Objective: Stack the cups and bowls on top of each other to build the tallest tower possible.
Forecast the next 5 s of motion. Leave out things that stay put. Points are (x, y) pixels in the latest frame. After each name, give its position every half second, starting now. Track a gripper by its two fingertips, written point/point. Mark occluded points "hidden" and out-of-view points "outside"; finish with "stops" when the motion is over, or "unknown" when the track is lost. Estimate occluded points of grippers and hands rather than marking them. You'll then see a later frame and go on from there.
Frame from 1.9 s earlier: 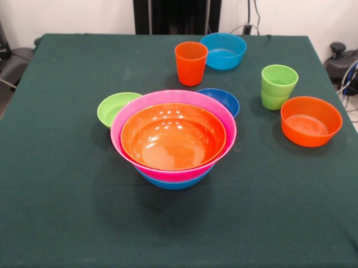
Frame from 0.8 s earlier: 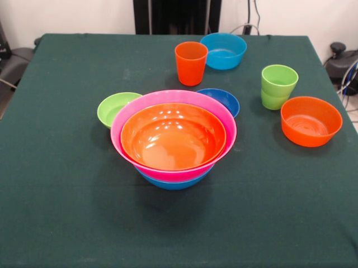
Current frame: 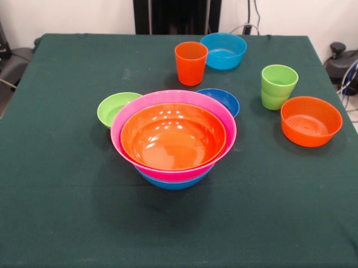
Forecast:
gripper: outside outside (143, 8)/(120, 11) (151, 34)/(128, 38) (154, 43)/(132, 47) (167, 48)/(145, 51) (167, 65)/(144, 69) (147, 85)/(123, 88) (142, 84)/(117, 87) (151, 38)/(126, 41) outside

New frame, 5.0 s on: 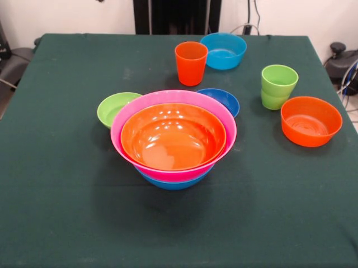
gripper: outside outside outside outside (96, 13)/(75, 15) (93, 50)/(73, 52) (94, 63)/(73, 65) (104, 37)/(81, 40) (176, 4)/(151, 7) outside outside

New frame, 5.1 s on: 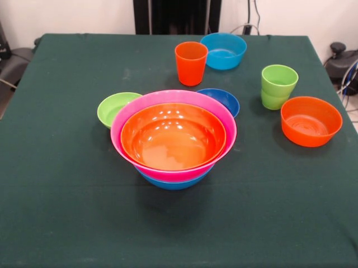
gripper: outside (198, 37)/(174, 36) (196, 69)/(172, 69) (197, 80)/(174, 79) (195, 52)/(171, 51) outside outside outside (179, 2)/outside (186, 20)/(165, 20) (181, 26)/(160, 25)

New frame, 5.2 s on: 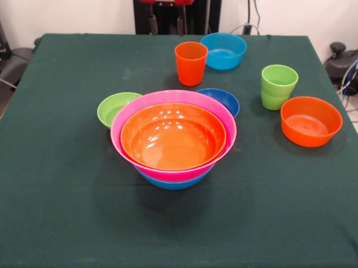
gripper: (181, 34)/(160, 33) (183, 52)/(162, 51) (183, 62)/(162, 61) (181, 68)/(160, 67) (181, 72)/(159, 71) (181, 28)/(158, 26) outside outside outside outside outside

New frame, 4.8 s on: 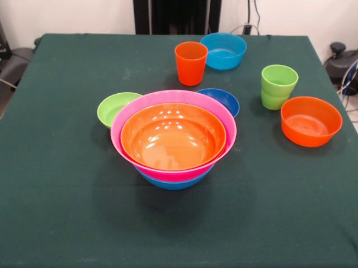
gripper: outside outside outside outside (177, 24)/(157, 26) (180, 48)/(161, 51) (181, 37)/(161, 40) (178, 26)/(158, 29) (178, 26)/(156, 29) outside/(190, 1) outside

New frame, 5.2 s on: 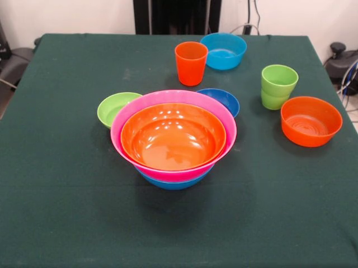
gripper: outside outside outside outside (259, 22)/(237, 20) (249, 41)/(228, 39) (253, 49)/(233, 47) (281, 42)/(261, 41) (292, 38)/(272, 36) (275, 39)/(255, 36) (261, 45)/(240, 42)

